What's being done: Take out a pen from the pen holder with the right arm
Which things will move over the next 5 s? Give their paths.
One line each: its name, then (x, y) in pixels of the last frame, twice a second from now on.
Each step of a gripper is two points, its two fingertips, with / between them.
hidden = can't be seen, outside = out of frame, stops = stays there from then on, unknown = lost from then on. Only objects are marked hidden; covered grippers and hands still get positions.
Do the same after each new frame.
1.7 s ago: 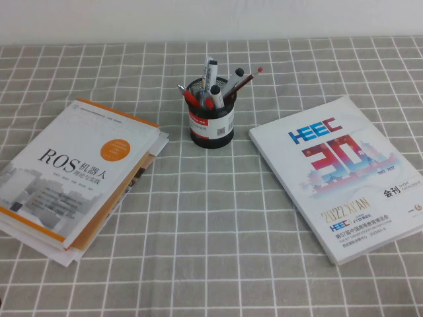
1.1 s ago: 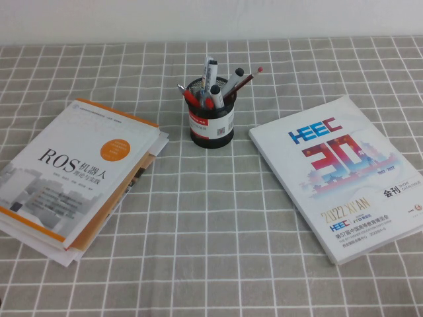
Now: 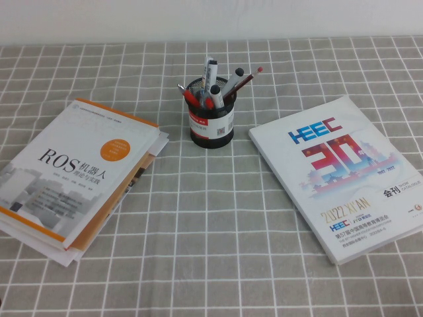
black robot gripper: outside outside outside outside outside (294, 114)/(308, 110) (254, 86)/(283, 81) (245, 80)/(272, 76) (246, 71)/(272, 69) (247, 61)/(272, 62) (248, 57)/(271, 59)

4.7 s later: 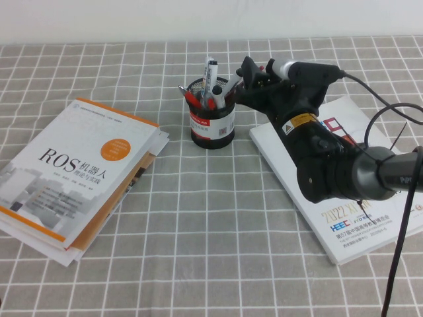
dark red pencil: (231, 94) (231, 94) (231, 94) (231, 94) (232, 94) (232, 89) (229, 67) (230, 63) (247, 109) (261, 184) (258, 205)
black robot gripper: (248, 57)/(272, 59) (248, 57)/(271, 59) (248, 56)/(271, 59) (248, 63)/(269, 65) (252, 63)/(266, 65) (252, 57)/(259, 57) (247, 26)/(255, 27) (243, 12)/(251, 11) (249, 54)/(257, 53) (252, 133)/(259, 132) (244, 155)/(252, 153)

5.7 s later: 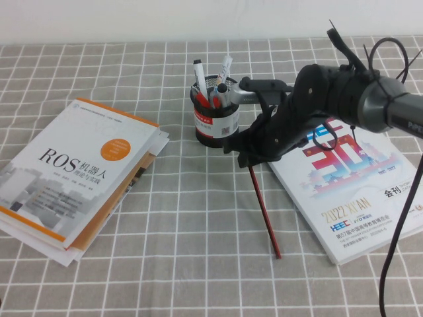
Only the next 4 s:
dark red pencil: (263, 209) (248, 214) stops
black robot gripper: (245, 164)/(253, 162) (238, 164)/(258, 161) (251, 130)/(272, 127) (342, 203)/(357, 190) (389, 234)/(404, 219) outside outside outside outside

